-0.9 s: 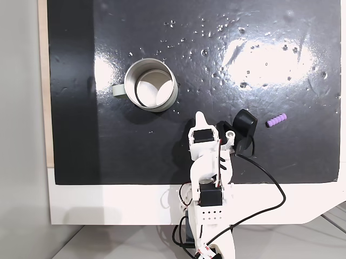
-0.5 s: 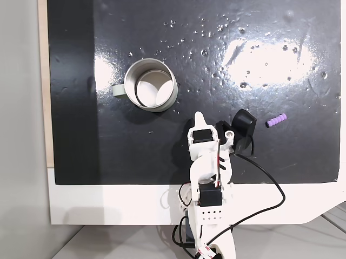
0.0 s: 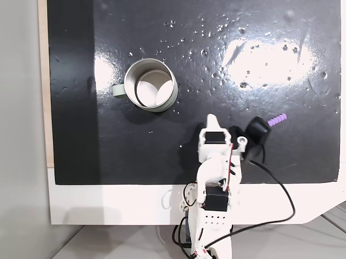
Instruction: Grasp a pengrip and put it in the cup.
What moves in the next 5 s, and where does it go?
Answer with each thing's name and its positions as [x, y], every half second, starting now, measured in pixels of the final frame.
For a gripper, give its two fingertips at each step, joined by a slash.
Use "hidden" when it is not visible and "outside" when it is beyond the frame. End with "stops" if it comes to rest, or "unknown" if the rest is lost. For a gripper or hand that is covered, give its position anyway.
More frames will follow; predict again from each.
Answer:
purple pen grip: [276, 120] [276, 120] hidden [276, 120] [276, 120] [278, 122] [277, 120] [251, 101] hidden hidden hidden
gripper: [214, 116]/[214, 116] [246, 109]/[246, 109] [275, 110]/[275, 110] [280, 118]/[281, 111] [280, 125]/[278, 107] [277, 128]/[275, 118] [276, 123]/[276, 122] [252, 100]/[252, 100] [185, 84]/[185, 83] [160, 71]/[159, 70] [150, 75]/[133, 49]

